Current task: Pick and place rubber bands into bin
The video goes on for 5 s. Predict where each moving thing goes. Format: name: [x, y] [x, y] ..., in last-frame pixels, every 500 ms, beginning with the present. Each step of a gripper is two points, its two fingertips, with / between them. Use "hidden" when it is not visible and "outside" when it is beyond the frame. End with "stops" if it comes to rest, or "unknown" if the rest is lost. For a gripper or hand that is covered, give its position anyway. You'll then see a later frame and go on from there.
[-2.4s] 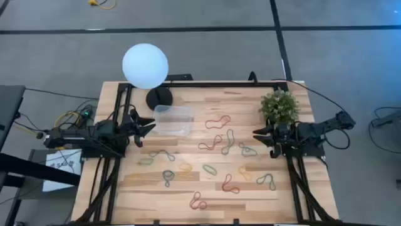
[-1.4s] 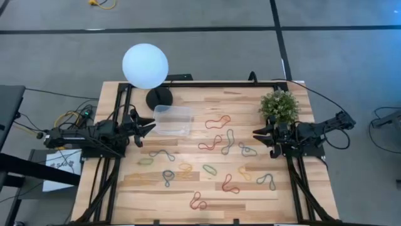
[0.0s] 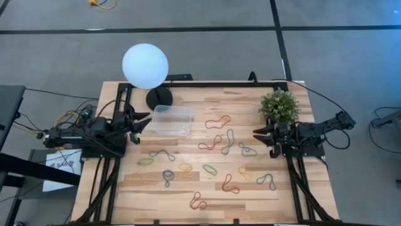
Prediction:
robot's left gripper: [150, 113]/[151, 118] [155, 108]/[156, 113] [170, 110]/[172, 114] [170, 113]/[173, 117] stops
robot's right gripper: [253, 136]/[253, 132] [257, 129]/[257, 125] [239, 154]/[238, 150] [226, 161]/[226, 158] [241, 156]/[243, 153] [240, 144]/[242, 142] [244, 143]/[246, 141] [246, 143]/[248, 141] [243, 146]/[246, 144] [241, 146]/[244, 144] [240, 147]/[243, 145]

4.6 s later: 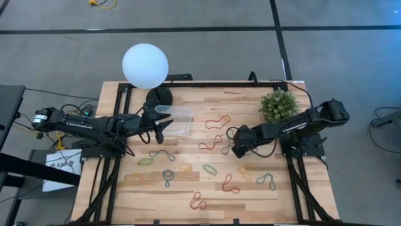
blue rubber band: [247, 150] [247, 150] [247, 150] [247, 150] [247, 149] [247, 148] [247, 148] [244, 147] [239, 144] [209, 131] [186, 124]
robot's left gripper: [171, 115]/[174, 120] [171, 115]/[173, 120] [171, 115]/[173, 120] [171, 115]/[173, 120] [171, 115]/[173, 120] [171, 115]/[173, 120] [171, 115]/[173, 120] [171, 115]/[173, 120] [171, 115]/[173, 120] [171, 114]/[173, 119] [159, 101]/[162, 104]
robot's right gripper: [241, 146]/[244, 144] [240, 147]/[243, 145] [238, 146]/[240, 145] [237, 143]/[240, 141] [240, 141]/[243, 139] [238, 142]/[241, 140] [240, 143]/[243, 141] [241, 143]/[244, 141] [231, 141]/[231, 141] [203, 126]/[203, 126] [185, 115]/[185, 115]

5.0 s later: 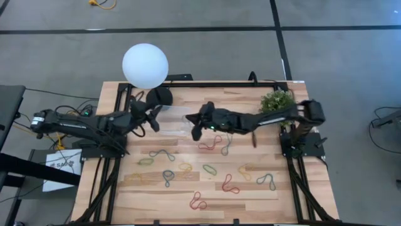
blue rubber band: [186, 124] [176, 117] hidden hidden hidden hidden hidden [178, 122] stops
robot's left gripper: [159, 101]/[162, 104] [155, 101]/[158, 105] [155, 102]/[159, 106] [155, 102]/[159, 106] [155, 102]/[159, 106] [155, 102]/[159, 106] [155, 102]/[159, 106] [156, 105]/[159, 109] [157, 105]/[160, 109] [156, 108]/[159, 112] [164, 136]/[163, 142]
robot's right gripper: [185, 115]/[185, 115] [173, 118]/[173, 118] [178, 118]/[178, 118] [180, 120]/[180, 120] [180, 120]/[180, 120] [178, 118]/[178, 117] [177, 119]/[177, 117] [180, 118]/[181, 116] [194, 127]/[195, 125] [217, 140]/[218, 138] [229, 146]/[229, 143]

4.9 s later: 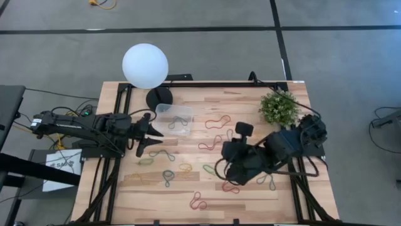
blue rubber band: [162, 154] [162, 154] [162, 154] [162, 154] hidden hidden hidden hidden hidden hidden [179, 124]
robot's left gripper: [164, 136]/[163, 141] [164, 139]/[164, 144] [166, 150]/[165, 155] [162, 148]/[162, 153] [162, 150]/[162, 152] [163, 147]/[163, 147] [172, 122]/[172, 122] [177, 117]/[177, 117] [177, 122]/[177, 122] [178, 121]/[177, 123] [176, 116]/[176, 120]
robot's right gripper: [224, 149]/[224, 146] [251, 126]/[251, 123] [227, 159]/[227, 157] [225, 154]/[225, 152] stops

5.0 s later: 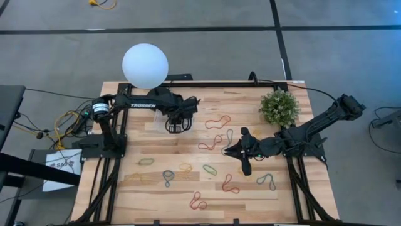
robot's left gripper: [176, 116]/[176, 120] [168, 116]/[168, 121] [149, 149]/[150, 153] [147, 156]/[148, 160] [147, 157]/[147, 160] [146, 157]/[147, 158] [155, 152]/[155, 152] [166, 128]/[166, 128] [167, 115]/[167, 115] stops

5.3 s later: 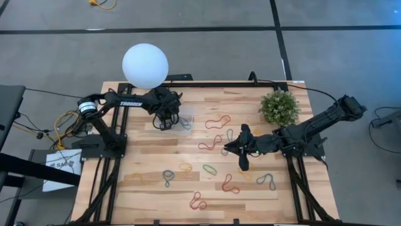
robot's left gripper: [167, 116]/[167, 116] [166, 115]/[167, 118] [171, 117]/[171, 120] [168, 128]/[168, 132] [151, 144]/[151, 148] [141, 168]/[140, 172] [137, 168]/[136, 172] [142, 173]/[140, 176] [140, 171]/[139, 174] [140, 173]/[140, 173] [153, 167]/[153, 167]

